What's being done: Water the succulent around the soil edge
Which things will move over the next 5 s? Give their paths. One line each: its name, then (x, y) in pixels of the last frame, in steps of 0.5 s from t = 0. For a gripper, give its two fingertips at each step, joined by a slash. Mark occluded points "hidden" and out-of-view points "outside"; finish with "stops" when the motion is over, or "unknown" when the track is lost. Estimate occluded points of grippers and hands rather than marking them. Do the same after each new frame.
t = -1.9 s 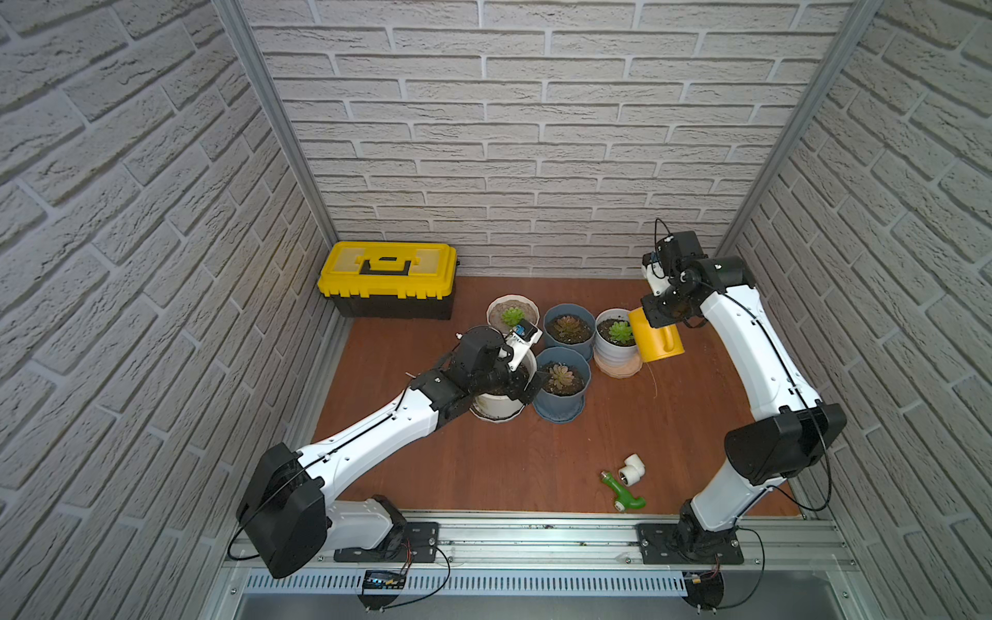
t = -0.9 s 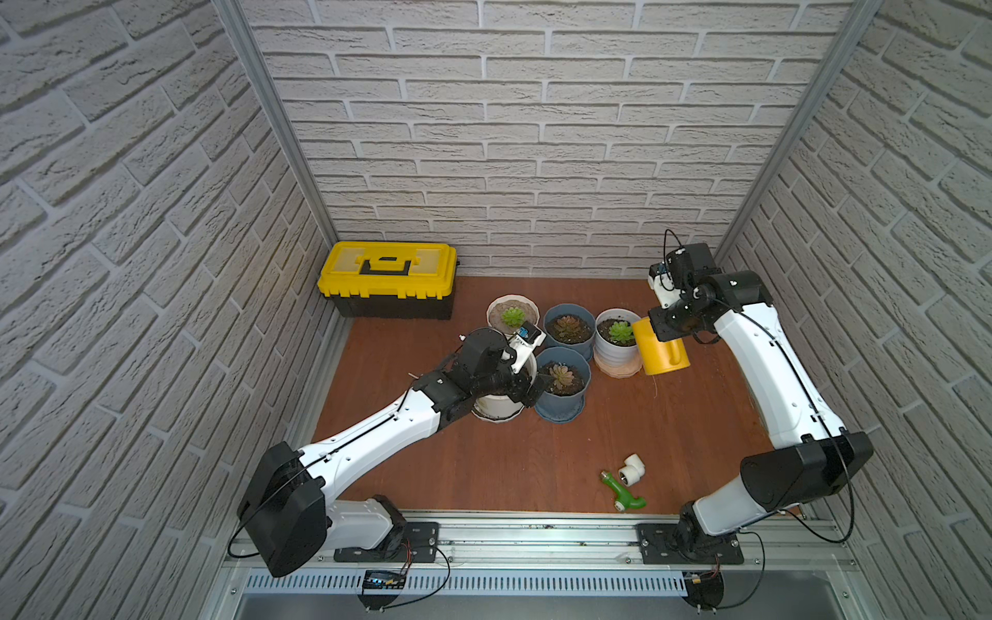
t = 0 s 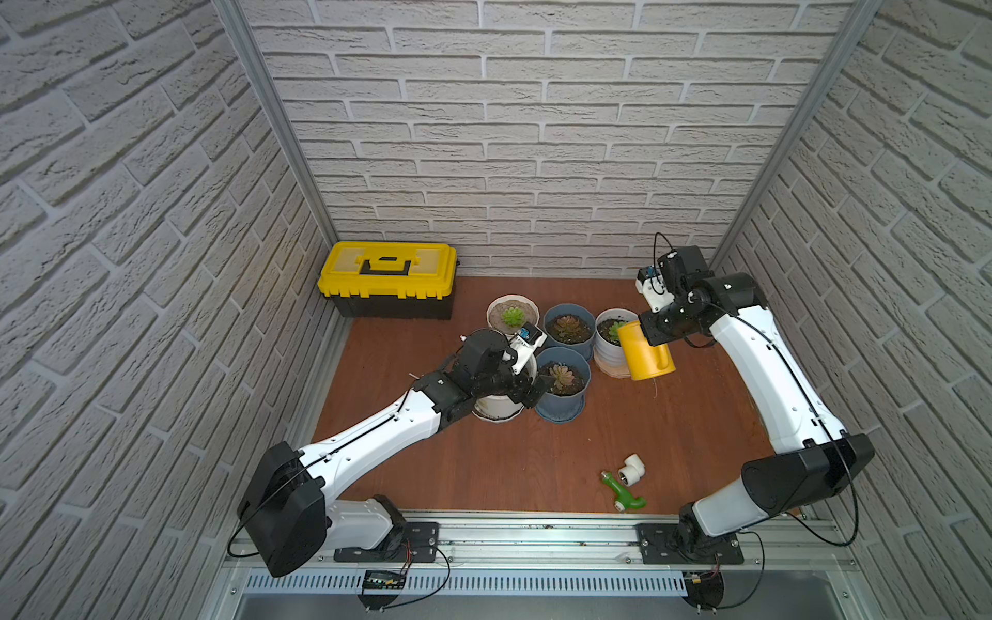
yellow watering can: (645, 349) (635, 346) (627, 339) (623, 331) (626, 322) (633, 321) (641, 324) (648, 328) (654, 332) (660, 336) (659, 343)
robot's right gripper: (647, 334)/(654, 332) (637, 333)/(644, 330) (629, 324)/(636, 322) (624, 316)/(631, 314) (626, 307)/(633, 304) (633, 304)/(640, 302) (642, 304)/(650, 301) (646, 312)/(653, 310) (652, 314)/(660, 312) (657, 319)/(665, 316) (658, 327)/(666, 324)

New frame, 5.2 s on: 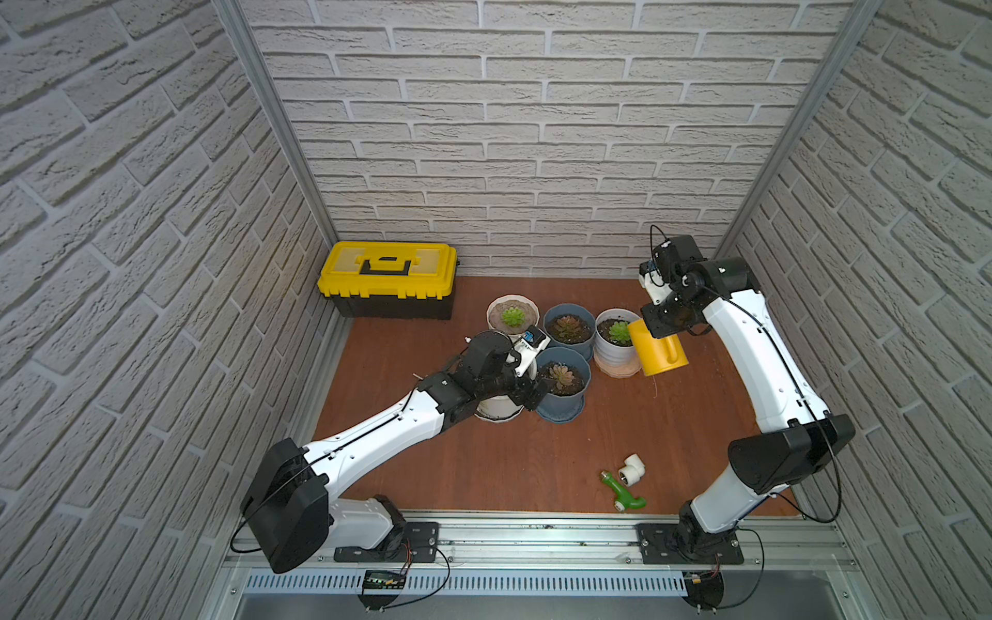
yellow watering can: (657, 346) (650, 349) (642, 347) (626, 340) (602, 323) (587, 327) (580, 332) (573, 330) (573, 324) (576, 323) (583, 321)
robot's left gripper: (527, 355)/(555, 384) (527, 355)/(556, 385) (528, 355)/(556, 385) (524, 348)/(554, 379) (491, 352)/(527, 377) (471, 358)/(509, 380) stops
robot's right gripper: (655, 328)/(663, 326) (649, 333)/(657, 330) (641, 330)/(649, 327) (633, 328)/(641, 326) (617, 318)/(624, 315) (592, 316)/(598, 311) (579, 320)/(585, 315) (570, 320)/(576, 314) (570, 311)/(575, 306) (572, 309)/(578, 304) (579, 306)/(585, 302)

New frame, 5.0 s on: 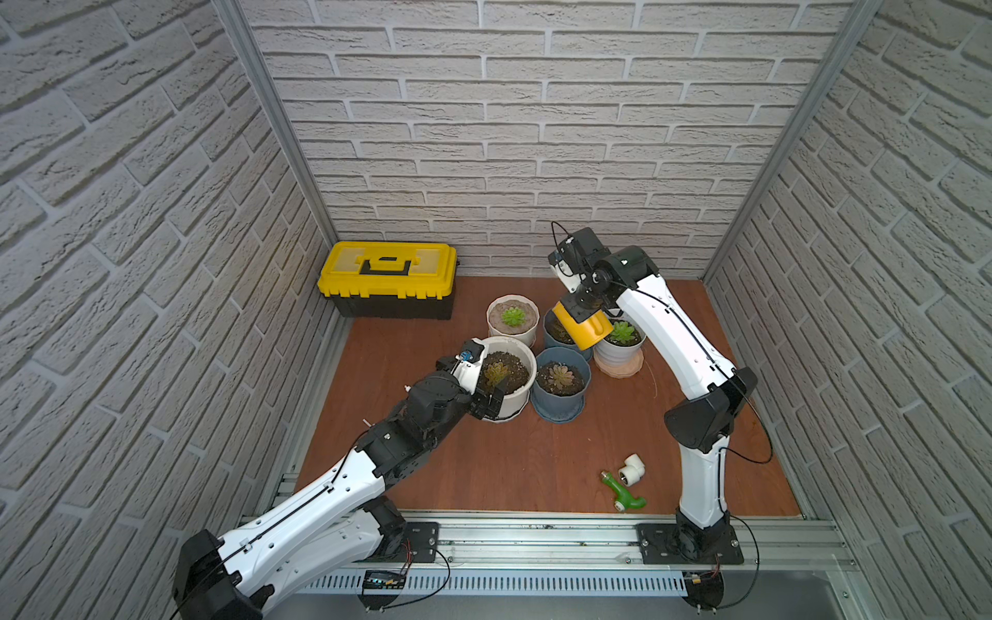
yellow watering can: (583, 321) (587, 321) (597, 321) (603, 324) (609, 333) (614, 339) (607, 345) (597, 348) (585, 344) (572, 338) (569, 333)
robot's right gripper: (579, 306)/(585, 302) (584, 307)/(591, 303) (593, 305)/(600, 300) (597, 309)/(604, 304) (604, 315)/(611, 311) (609, 322)/(616, 318) (604, 329)/(611, 324) (593, 332)/(600, 328) (584, 330)/(590, 325) (571, 322)/(578, 318) (565, 319)/(572, 314)

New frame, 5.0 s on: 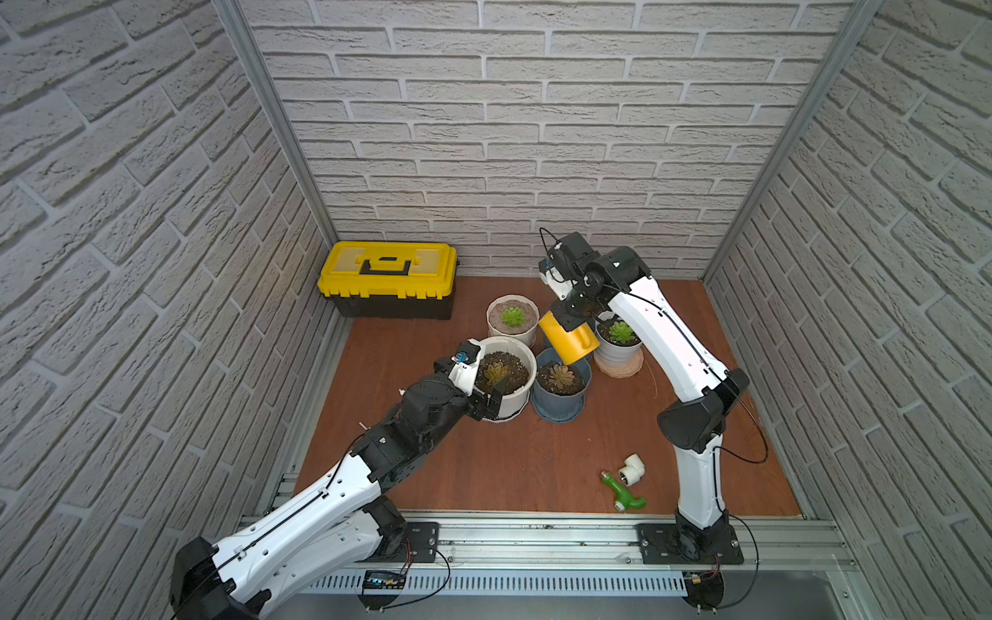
yellow watering can: (569, 333) (569, 330) (588, 336) (623, 360) (630, 400) (624, 400) (617, 399) (610, 399) stops
robot's left gripper: (468, 357)/(508, 377) (468, 357)/(508, 377) (468, 357)/(508, 377) (469, 357)/(508, 377) (471, 358)/(509, 378) (471, 358)/(510, 378) (472, 359)/(511, 379) (473, 359)/(511, 379) (473, 359)/(511, 379) (480, 360)/(517, 382) (507, 376)/(541, 404)
robot's right gripper: (565, 319)/(572, 314) (566, 315)/(572, 311) (594, 322)/(601, 318) (643, 365)/(652, 363) (637, 404)/(645, 404) (626, 406)/(634, 406) (623, 405)/(631, 405) (615, 406)/(623, 406) (606, 424)/(618, 423) (592, 433)/(605, 430) (605, 410)/(645, 399)

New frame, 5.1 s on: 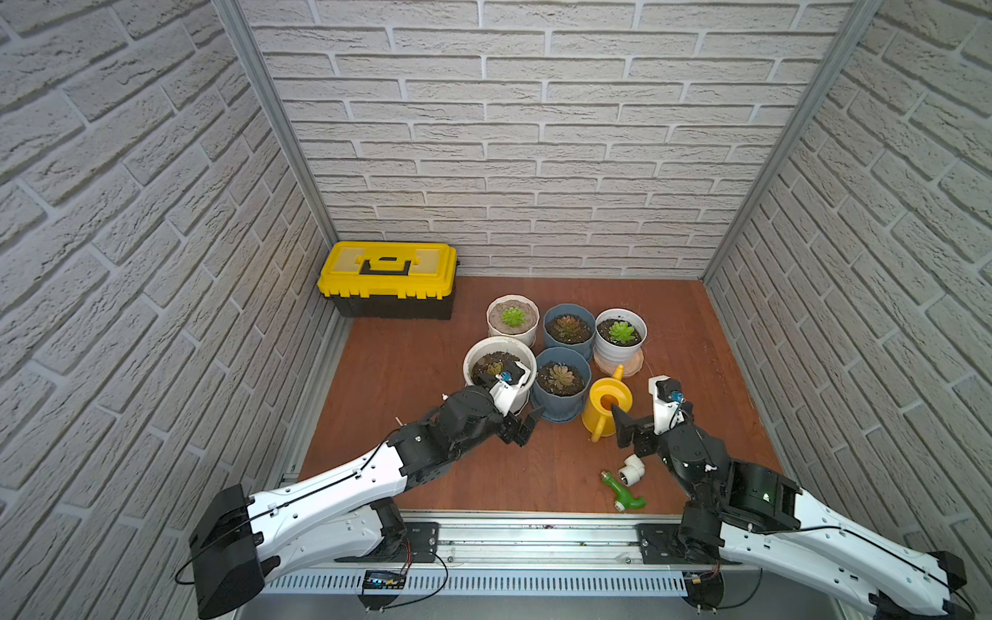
yellow watering can: (608, 406) (608, 406) (608, 406) (609, 405) (612, 405) (613, 399) (606, 395) (594, 398) (583, 399) (575, 403) (571, 413)
robot's left gripper: (510, 379)/(544, 408) (545, 396)/(578, 427) (576, 408)/(605, 433) (588, 414)/(609, 431) (595, 419)/(602, 425) (596, 421)/(602, 428) (581, 407)/(586, 414) (566, 415)/(571, 424) (548, 411)/(553, 420) stops
robot's right gripper: (612, 406)/(655, 395) (652, 400)/(699, 402) (649, 401)/(696, 404) (647, 402)/(694, 403) (645, 402)/(692, 403) (658, 398)/(704, 399) (650, 389)/(694, 379) (618, 387)/(663, 370) (601, 389)/(638, 374) (593, 379)/(628, 367) (590, 386)/(623, 381)

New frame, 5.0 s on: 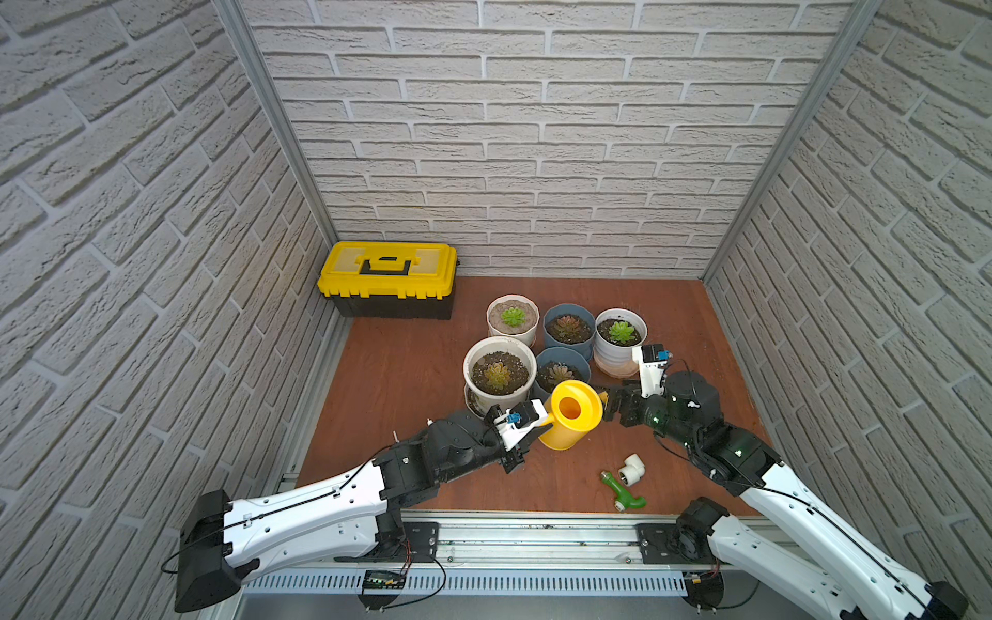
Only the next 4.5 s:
yellow watering can: (570, 414) (560, 414) (549, 414) (512, 413) (468, 412) (464, 409) (483, 407) (498, 402) (507, 396) (511, 389)
robot's left gripper: (545, 414)/(550, 423) (540, 409)/(545, 418) (532, 405)/(538, 414) (491, 406)/(498, 414) (453, 408)/(461, 414) (449, 403)/(457, 409) (472, 395)/(480, 402) (489, 389)/(496, 396) (497, 380)/(504, 386) (501, 370)/(508, 377)
robot's right gripper: (590, 387)/(622, 383) (586, 388)/(616, 384) (584, 389)/(614, 385) (597, 383)/(625, 364) (582, 392)/(605, 367) (579, 393)/(602, 368) stops

